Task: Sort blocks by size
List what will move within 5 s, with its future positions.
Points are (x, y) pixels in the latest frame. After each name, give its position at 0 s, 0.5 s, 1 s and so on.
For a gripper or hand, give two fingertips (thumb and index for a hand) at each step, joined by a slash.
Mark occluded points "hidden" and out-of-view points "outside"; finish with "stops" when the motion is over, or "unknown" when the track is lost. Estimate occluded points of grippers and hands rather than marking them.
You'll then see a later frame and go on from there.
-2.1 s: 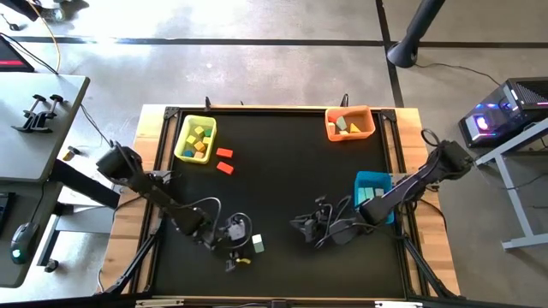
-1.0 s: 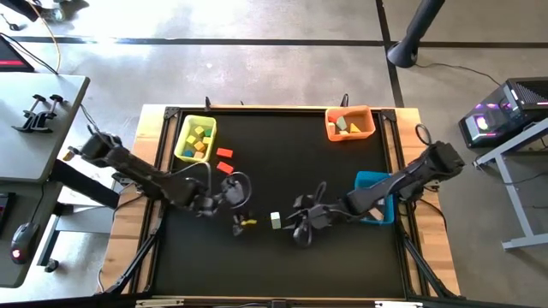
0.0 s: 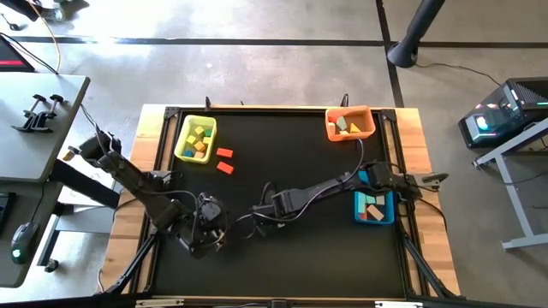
red rectangular block: (225, 168) (225, 168) hidden hidden hidden (225, 168) (226, 169) (227, 171) (232, 173) stops
left gripper: (210, 241)/(214, 238) (210, 241)/(214, 238) (217, 219)/(221, 212) (225, 196)/(228, 186) (235, 179)/(237, 166) (235, 175)/(239, 161) (225, 177)/(232, 162) (224, 177)/(230, 165) (246, 166)/(250, 160) (256, 161)/(259, 156) (240, 168)/(245, 160)
right gripper: (271, 227)/(274, 215) (281, 220)/(283, 208) (312, 183)/(316, 172) (343, 146)/(349, 136) (350, 127)/(356, 117) (331, 116)/(333, 106) (312, 119)/(310, 108) (310, 125)/(305, 114) (295, 137)/(295, 126) (286, 145)/(289, 136) (290, 148)/(294, 139)

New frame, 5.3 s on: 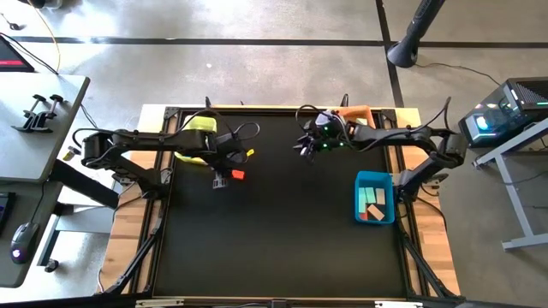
red rectangular block: (235, 174) (235, 174) (236, 175) (237, 176) (238, 177) (239, 178) (245, 169) (255, 149) (265, 149) (275, 153) (312, 170)
left gripper: (231, 173)/(236, 162) (232, 180)/(239, 165) (233, 181)/(240, 168) (234, 182)/(240, 170) (235, 182)/(240, 172) (237, 182)/(241, 173) (244, 171)/(247, 162) (257, 149)/(258, 141) (266, 149)/(267, 140) (272, 152)/(274, 142) (276, 157)/(279, 146)
right gripper: (293, 149)/(297, 140) (289, 153)/(291, 147) (278, 141)/(281, 136) (275, 145)/(279, 140) (275, 153)/(279, 148) (279, 167)/(283, 161) (281, 177)/(283, 167) (273, 168)/(270, 153) (272, 161)/(268, 145) (276, 160)/(274, 150) (309, 173)/(310, 165)

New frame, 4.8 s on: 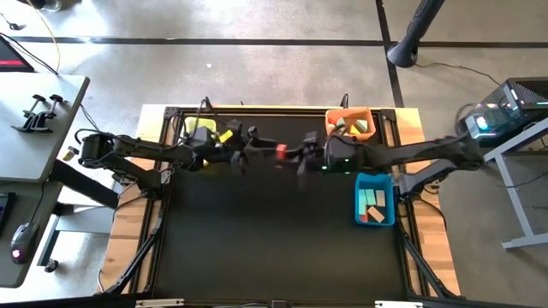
red rectangular block: (281, 156) (359, 191) (371, 201) (374, 194) stops
red rectangular block: hidden hidden (224, 155) (224, 155) (227, 157) (231, 159) (244, 163) (265, 168) (286, 173) stops
left gripper: (276, 154)/(278, 144) (276, 160)/(280, 150) (258, 162)/(257, 149) (231, 160)/(236, 146) (227, 162)/(232, 149) (230, 163)/(233, 153) (244, 167)/(247, 158) (265, 172)/(268, 164) (287, 176)/(289, 169) stops
right gripper: (278, 159)/(278, 152) (356, 193)/(358, 185) (367, 200)/(371, 191) (359, 183)/(362, 172) (340, 182)/(343, 169) (318, 185)/(321, 169) (303, 185)/(306, 167) (292, 181)/(296, 163) (282, 178)/(286, 160) stops

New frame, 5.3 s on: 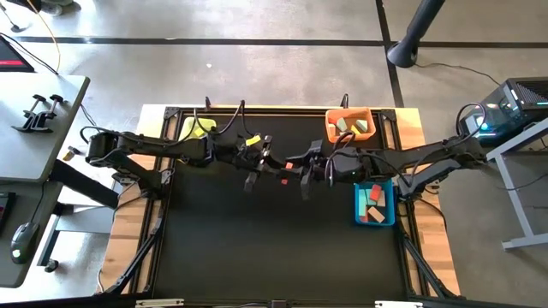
red rectangular block: (287, 173) (288, 172) hidden (377, 201) (378, 208) stops
left gripper: (287, 176)/(289, 169) (287, 179)/(291, 165) (269, 187)/(273, 175) (267, 185)/(271, 174) (261, 181)/(264, 171) (245, 167)/(247, 162) (238, 160)/(239, 156) (236, 160)/(238, 157) (236, 163)/(238, 158) (238, 167)/(239, 158) (237, 166)/(237, 153)
right gripper: (282, 174)/(285, 161) (283, 169)/(285, 160) (335, 177)/(337, 169) (372, 204)/(375, 194) (367, 206)/(369, 197) (338, 183)/(339, 175) (343, 174)/(343, 169) (347, 180)/(346, 175) (345, 181)/(344, 177) (342, 180)/(342, 175) (341, 180)/(341, 175)

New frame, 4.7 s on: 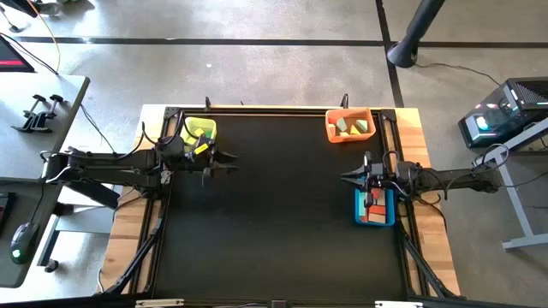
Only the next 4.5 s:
left gripper: (239, 169)/(239, 157) (236, 164)/(235, 150) (217, 157)/(216, 145) (213, 170)/(214, 155) (209, 182)/(213, 166) (206, 192)/(213, 175) (204, 199)/(213, 183) stops
human hand: outside outside outside outside outside outside outside (1, 265)/(11, 259) (13, 231)/(28, 226) (15, 230)/(30, 226)

